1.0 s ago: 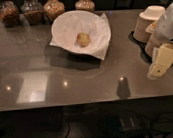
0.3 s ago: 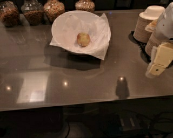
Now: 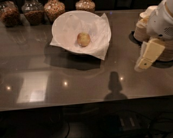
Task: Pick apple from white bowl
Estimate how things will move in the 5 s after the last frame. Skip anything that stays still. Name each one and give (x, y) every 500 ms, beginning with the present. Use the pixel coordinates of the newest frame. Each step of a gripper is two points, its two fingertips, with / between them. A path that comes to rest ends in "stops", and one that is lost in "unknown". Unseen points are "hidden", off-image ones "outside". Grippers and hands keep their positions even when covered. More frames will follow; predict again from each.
robot gripper: (138, 69)/(137, 25) (124, 61)/(126, 19) (109, 53)/(112, 12) (101, 48)/(104, 9) (101, 48)/(104, 10) (98, 47)/(101, 12) (94, 45)/(97, 15) (90, 41)/(92, 20) (87, 35)/(86, 29) (86, 36)/(85, 30) (82, 43)/(83, 29)

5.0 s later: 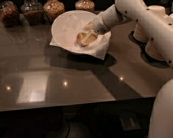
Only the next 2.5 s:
robot gripper: (82, 43)/(83, 29) (82, 47)/(84, 29) (82, 48)/(84, 30) (81, 47)/(83, 32) (80, 46)/(81, 33) (80, 44)/(80, 30)

